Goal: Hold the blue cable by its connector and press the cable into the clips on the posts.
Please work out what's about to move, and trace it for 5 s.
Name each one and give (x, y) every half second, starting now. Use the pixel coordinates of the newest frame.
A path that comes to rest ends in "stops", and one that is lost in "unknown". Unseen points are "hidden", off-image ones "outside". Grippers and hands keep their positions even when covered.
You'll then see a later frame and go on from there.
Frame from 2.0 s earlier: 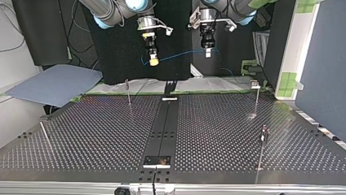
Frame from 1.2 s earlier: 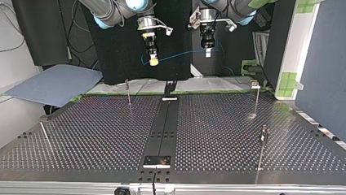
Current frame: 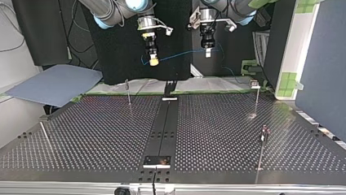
blue cable: (197, 51) (196, 51) (196, 51) (196, 50) (197, 48) (198, 47) (201, 56) (209, 67) (216, 77) (223, 90) (231, 97)
robot's left gripper: (208, 56) (208, 56) (208, 56) (206, 53) (206, 51) (205, 55) (210, 59) (218, 71) (228, 80) (243, 95) (255, 102)
robot's right gripper: (155, 62) (155, 62) (155, 62) (157, 62) (160, 57) (164, 55) (173, 69) (176, 83) (176, 98) (174, 107) (180, 105)

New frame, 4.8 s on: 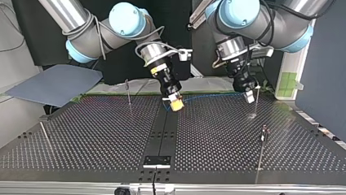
blue cable: (228, 94) (236, 100) (245, 112) (248, 119) (248, 122) (248, 124) (248, 128) (248, 132) (248, 135) stops
robot's left gripper: (251, 100) (262, 106) (285, 123) (285, 132) (287, 137) (287, 144) (302, 153) (297, 158) (289, 156) (291, 151) (288, 143)
robot's right gripper: (179, 104) (182, 109) (184, 111) (181, 115) (180, 117) (176, 121) (172, 128) (168, 138) (163, 151) stops

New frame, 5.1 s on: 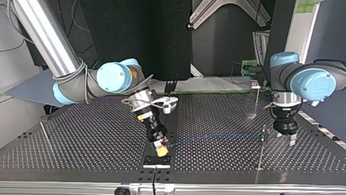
robot's left gripper: (287, 139) (273, 120) (280, 118) (272, 118) (267, 118) (267, 118) (264, 117) (250, 119) (250, 128) (248, 135) (243, 139)

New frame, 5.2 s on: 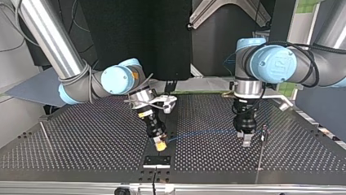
blue cable: (250, 130) (250, 130) (248, 127) (244, 120) (241, 117) (240, 116) (240, 115) (239, 114) (238, 113) (237, 111) (235, 110)
robot's left gripper: (244, 140) (245, 140) (242, 135) (221, 119) (201, 101) (195, 95) (196, 89) (191, 84) (181, 80) (172, 78) (165, 72)
robot's right gripper: (163, 143) (163, 143) (163, 141) (157, 132) (151, 122) (145, 111) (144, 94) (143, 81) (138, 65) (128, 59) (119, 57)

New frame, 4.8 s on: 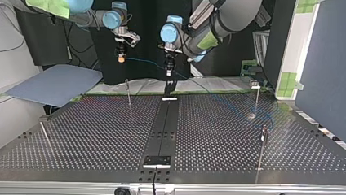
blue cable: (236, 110) (233, 110) (230, 107) (228, 105) (227, 104) (226, 103) (224, 106) (222, 108) stops
robot's left gripper: (169, 75) (158, 68) (152, 61) (153, 62) (146, 67) (141, 74) (140, 79) (139, 83) (139, 83) (142, 89) (143, 87)
robot's right gripper: (123, 58) (117, 60) (117, 64) (112, 66) (105, 72) (105, 77) (101, 80) (97, 80) (96, 82) stops

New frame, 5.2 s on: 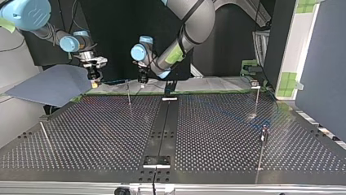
robot's left gripper: (143, 87) (145, 91) (148, 91) (145, 98) (146, 99) (144, 97) (141, 92) (138, 83) (133, 77) (128, 75) (128, 76)
robot's right gripper: (97, 85) (95, 88) (93, 93) (92, 95) (91, 100) (91, 100) (93, 100) (95, 99) stops

